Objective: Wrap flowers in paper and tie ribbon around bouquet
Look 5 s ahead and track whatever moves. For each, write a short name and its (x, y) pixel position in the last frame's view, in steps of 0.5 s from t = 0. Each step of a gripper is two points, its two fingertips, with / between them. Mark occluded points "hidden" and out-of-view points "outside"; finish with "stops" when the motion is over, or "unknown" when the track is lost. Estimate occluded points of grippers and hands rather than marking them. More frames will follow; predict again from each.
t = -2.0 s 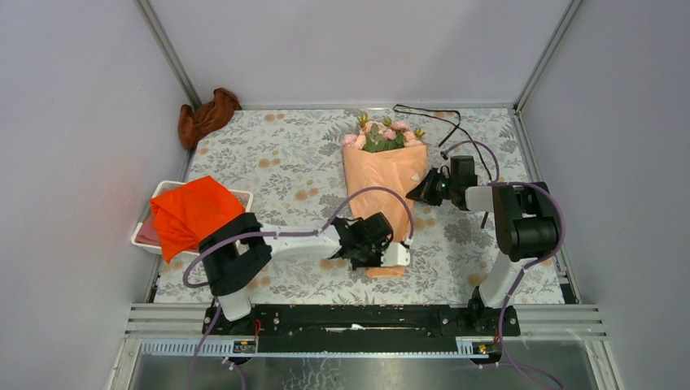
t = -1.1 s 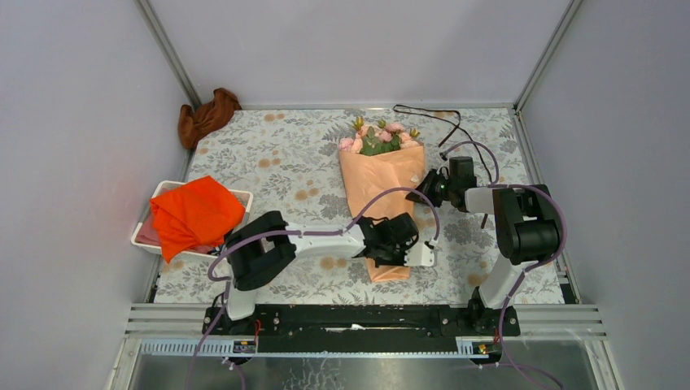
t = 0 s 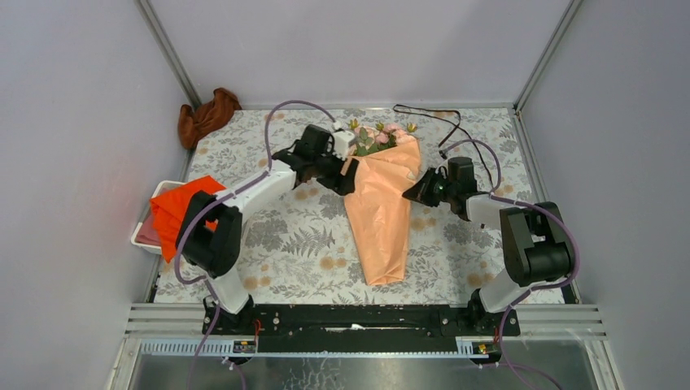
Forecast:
peach paper-wrapped bouquet: (382, 196) (375, 195) (366, 189) (365, 180) (366, 173) stops
dark brown ribbon: (461, 136) (461, 136) (461, 136) (461, 136) (461, 136) (461, 136) (461, 136) (461, 136) (461, 136) (425, 166) (415, 192)
robot's left gripper: (338, 178)/(355, 190) (359, 198)/(378, 215) (362, 203)/(378, 226) (366, 208)/(366, 208) (362, 199)/(362, 199) stops
robot's right gripper: (404, 194)/(404, 194) (394, 200)/(394, 200) (383, 194)/(383, 194) (383, 191)/(384, 192) (442, 134)/(457, 142) (454, 143)/(472, 144) (466, 154)/(485, 155) (477, 185)/(497, 189) (488, 181)/(488, 181) (406, 234)/(406, 234) (380, 219)/(396, 227)

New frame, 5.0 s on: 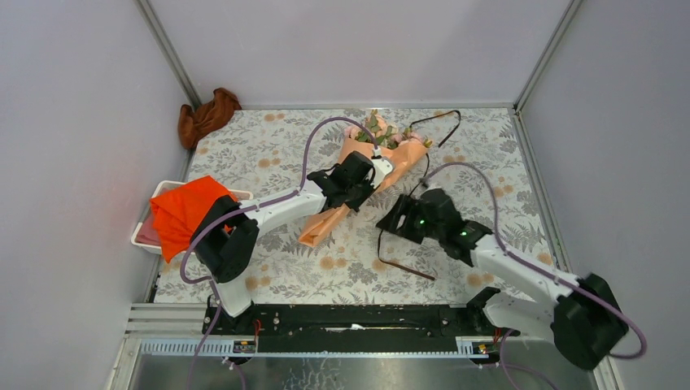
peach paper-wrapped bouquet: (365, 173) (368, 175) (368, 176) (367, 176) (364, 176) (363, 176) (362, 177) (366, 178) (371, 187) (368, 206) (363, 214)
dark brown ribbon: (415, 192) (413, 192) (412, 192) (412, 190) (413, 187) (414, 185) (410, 185) (400, 189) (390, 189) (387, 179) (386, 177)
robot's left gripper: (361, 199)/(361, 199) (363, 201)/(363, 201) (364, 203)/(364, 203) (372, 207)/(379, 222) (397, 250)/(388, 274) (399, 246)/(391, 261) (389, 258)/(389, 258) (345, 290)/(345, 290) (313, 237)/(313, 237) (337, 184)/(337, 184) (371, 214)/(371, 214)
robot's right gripper: (377, 225)/(393, 232) (385, 178)/(398, 198) (372, 177)/(381, 195) (379, 184)/(379, 184) (376, 174)/(376, 174) (376, 179)/(376, 179) (376, 175)/(376, 175) (382, 174)/(382, 174) (389, 177)/(389, 177) (387, 211)/(387, 211) (380, 206)/(390, 211)

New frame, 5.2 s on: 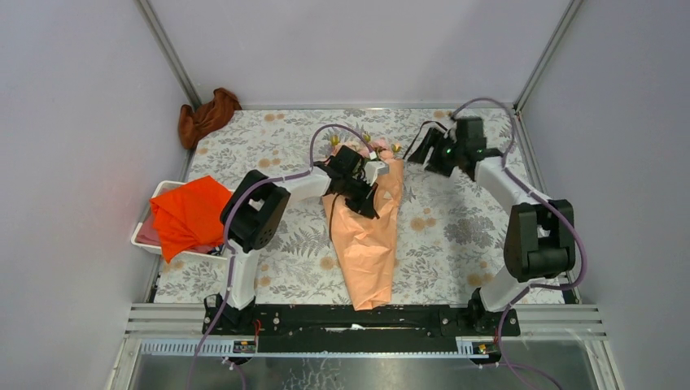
dark brown ribbon: (386, 177) (386, 177) (386, 177) (386, 177) (386, 177) (386, 177) (386, 177) (392, 183) (392, 188) (390, 194) (387, 200)
robot's right gripper: (408, 161)/(424, 169) (425, 123)/(442, 129) (426, 118)/(450, 114) (432, 128)/(432, 127) (444, 132)/(446, 131) (443, 103)/(445, 104) (435, 123)/(435, 123) (434, 181)/(435, 181) (430, 181)/(451, 185) (448, 189)/(471, 192) (454, 206)/(454, 206)

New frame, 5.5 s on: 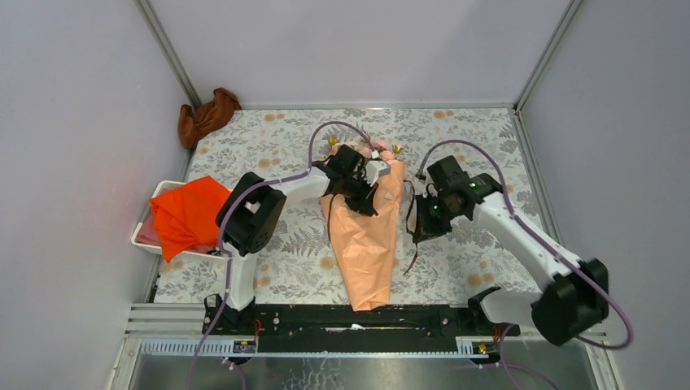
dark brown ribbon: (384, 206) (374, 208) (365, 209) (355, 211) (355, 211) (355, 212) (356, 221) (360, 235) stops
robot's left gripper: (372, 213)/(372, 213) (373, 212)/(373, 212) (367, 200)/(367, 200) (348, 179)/(348, 179) (330, 189)/(335, 195) (338, 189)/(338, 189) (363, 232)/(363, 232) (366, 236)/(366, 236) (366, 229)/(366, 229) (366, 229)/(366, 229) (361, 202)/(366, 215)
robot's right gripper: (414, 240)/(414, 240) (356, 220)/(356, 220) (348, 243)/(348, 243) (357, 228)/(357, 228) (357, 228)/(357, 228) (357, 228)/(357, 228) (353, 218)/(353, 218) (361, 206)/(371, 210) (373, 221)/(383, 223) (372, 233)/(378, 234) (380, 236)/(380, 236)

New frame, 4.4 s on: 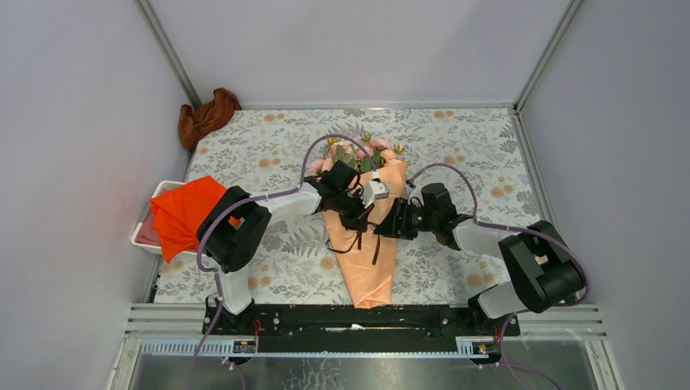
robot's left gripper: (366, 229)/(366, 229) (365, 215)/(368, 225) (354, 205)/(358, 218) (358, 203)/(363, 213) (363, 211)/(363, 211) (356, 185)/(356, 185) (333, 255)/(333, 255) (332, 241)/(333, 246) (335, 207)/(335, 207) stops
robot's right gripper: (374, 231)/(383, 233) (378, 235)/(378, 235) (380, 238)/(380, 238) (381, 238)/(381, 238) (381, 239)/(381, 239) (381, 237)/(381, 237) (381, 229)/(381, 229) (382, 230)/(382, 230) (384, 230)/(384, 230) (384, 228)/(384, 228) (385, 241)/(385, 241)

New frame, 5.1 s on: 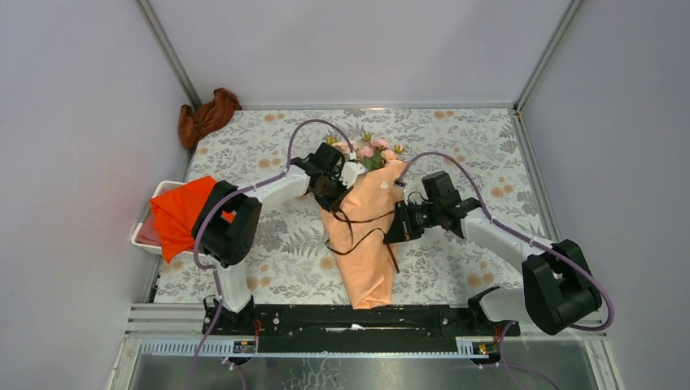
dark brown ribbon: (361, 231) (361, 220) (361, 220) (364, 217) (368, 214) (366, 214) stops
robot's left gripper: (337, 210)/(337, 210) (335, 216)/(335, 216) (336, 215)/(336, 215) (347, 193)/(347, 193) (352, 190)/(352, 190) (353, 191)/(353, 191) (352, 195)/(352, 195) stops
robot's right gripper: (384, 240)/(384, 240) (371, 188)/(371, 188) (373, 183)/(373, 183) (382, 216)/(383, 216) (391, 208)/(404, 208) (379, 234)/(387, 234) (380, 236)/(390, 236) (381, 234)/(384, 234) (392, 230)/(393, 229) (384, 223)/(388, 222) (383, 228)/(386, 228)

